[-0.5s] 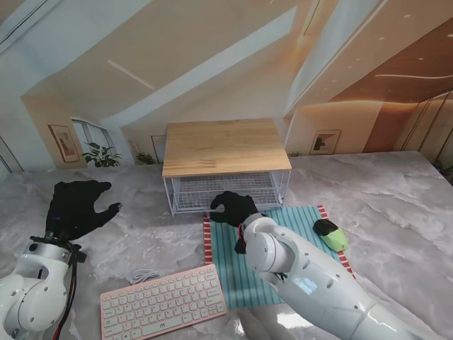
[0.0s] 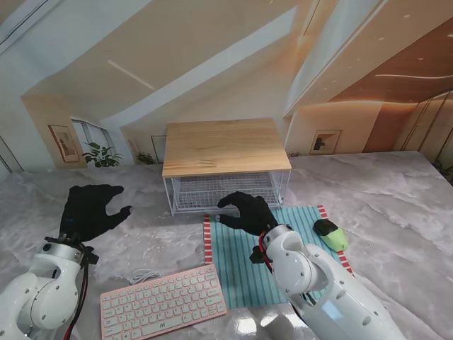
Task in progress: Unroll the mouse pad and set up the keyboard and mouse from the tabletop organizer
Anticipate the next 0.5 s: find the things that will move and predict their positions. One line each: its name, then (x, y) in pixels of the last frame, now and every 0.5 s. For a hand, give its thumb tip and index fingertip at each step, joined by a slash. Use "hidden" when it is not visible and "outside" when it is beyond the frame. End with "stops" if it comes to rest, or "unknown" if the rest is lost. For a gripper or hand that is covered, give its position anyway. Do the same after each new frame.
left hand: (132, 207)/(123, 188) (148, 214)/(142, 196)
right hand: (215, 217)/(217, 206) (234, 227)/(234, 213)

